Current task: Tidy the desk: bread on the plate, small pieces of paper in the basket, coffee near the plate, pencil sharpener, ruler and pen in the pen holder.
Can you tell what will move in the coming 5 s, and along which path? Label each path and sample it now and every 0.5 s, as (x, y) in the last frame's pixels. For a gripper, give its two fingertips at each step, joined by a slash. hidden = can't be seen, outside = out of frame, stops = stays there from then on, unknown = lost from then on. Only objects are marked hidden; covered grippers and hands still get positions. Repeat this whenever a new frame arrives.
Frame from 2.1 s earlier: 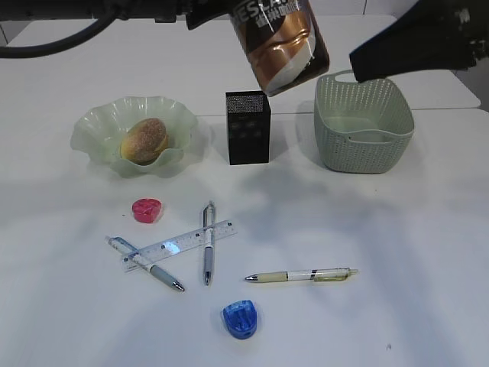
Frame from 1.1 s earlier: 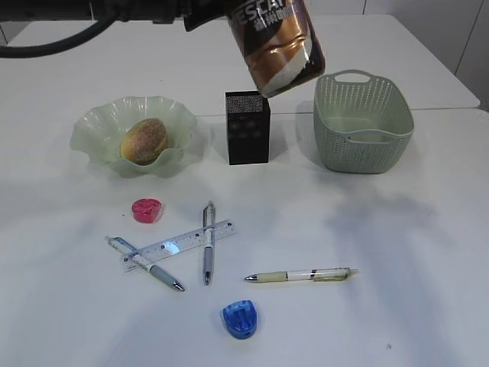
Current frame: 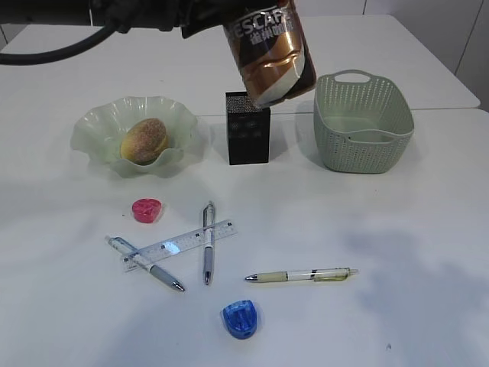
Nescafe coffee bottle: (267, 41) (248, 75) (187, 75) (125, 76) (63, 76) (53, 116) (43, 135) (46, 140) (56, 153) (69, 169) (76, 175)
robot's left gripper: (260, 2)/outside (245, 43)/(262, 38) (161, 41)/(178, 37) (108, 59)/(128, 60) (63, 70)/(84, 72) (51, 107)/(74, 108) (34, 125)/(58, 125) (46, 129)/(72, 131) (52, 146)/(77, 146) (64, 156)/(88, 156) (74, 164)/(97, 164)

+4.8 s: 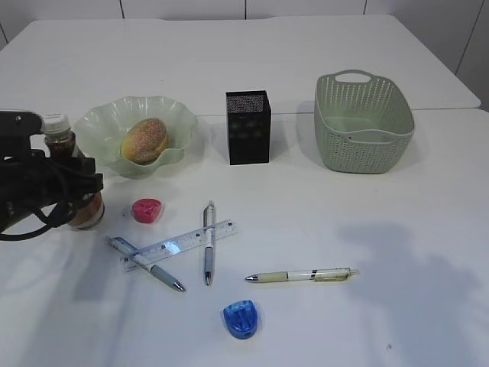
robot's left gripper: (71, 163)/(95, 164) (74, 163)/(97, 163) (74, 165)/(97, 165) (73, 165)/(98, 166) (71, 164)/(101, 165) (68, 158)/(102, 159) (58, 129)/(93, 130) (36, 106)/(74, 108) (10, 131)/(50, 133) outside/(25, 200) outside/(15, 225)

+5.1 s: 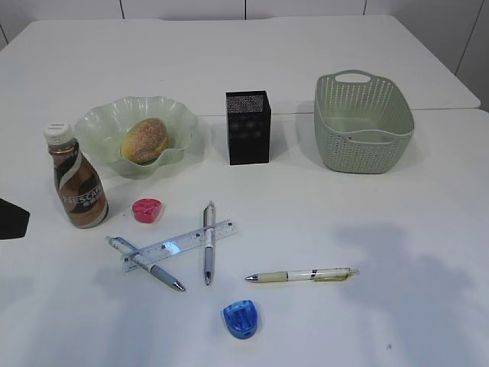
robot's left gripper: outside/(15, 226) outside/(31, 218) outside/(32, 199) outside outside outside outside outside stops
robot's right gripper: outside outside outside (451, 226)/outside (398, 203)/(436, 186) (281, 183)/(311, 159) (205, 179)/(231, 154) (144, 204)/(171, 177) (143, 212)/(161, 181) (140, 214)/(157, 182) (139, 217)/(155, 190)

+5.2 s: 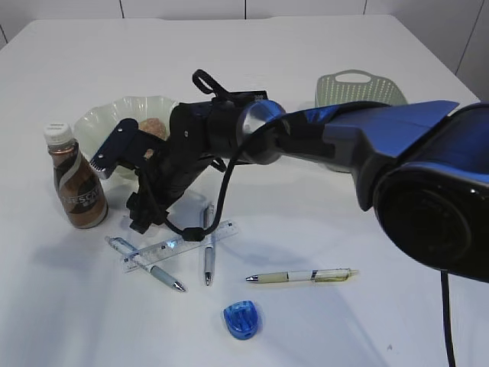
pink pencil sharpener: hidden hidden hidden (153, 221) hidden hidden (154, 162) (181, 123) (202, 108) (223, 93) (241, 80)
robot's right gripper: (138, 215)/(153, 189) (136, 220)/(151, 195) (138, 220)/(149, 202) (141, 221)/(152, 204) (141, 216)/(152, 199) (137, 192)/(148, 175) (141, 163)/(153, 146) (180, 115)/(193, 100) (225, 83)/(239, 69) (236, 61)/(251, 49) (235, 81)/(250, 70)

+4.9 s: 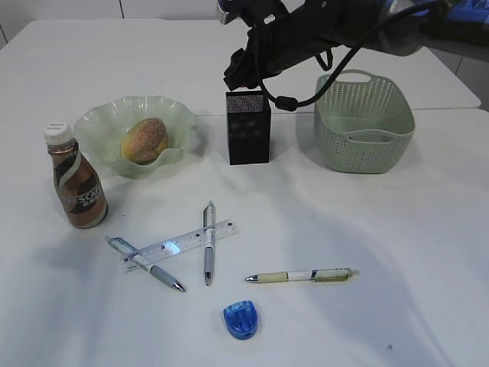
robot's right gripper: (235, 77)/(250, 66) (242, 96)/(256, 85) (243, 102)/(257, 91) (241, 100)/(259, 87) (239, 85)/(258, 71) (251, 63)/(272, 50) (290, 74)/(313, 66) (308, 41)/(334, 37) (331, 88)/(360, 84) (351, 153)/(380, 146) (343, 189)/(376, 178)

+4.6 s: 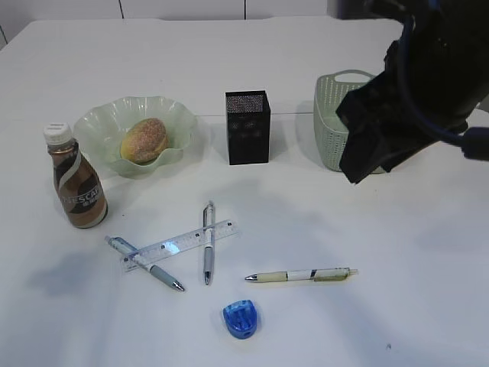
robot's right gripper: (348, 173)/(378, 163) (334, 194)/(368, 183) (296, 251)/(329, 238) (250, 281)/(283, 271) (242, 306)/(281, 292) (235, 314)/(275, 301) (240, 307)/(278, 293) (227, 313)/(266, 296) (226, 329)/(264, 312) (215, 326)/(254, 312) (215, 320)/(253, 306)

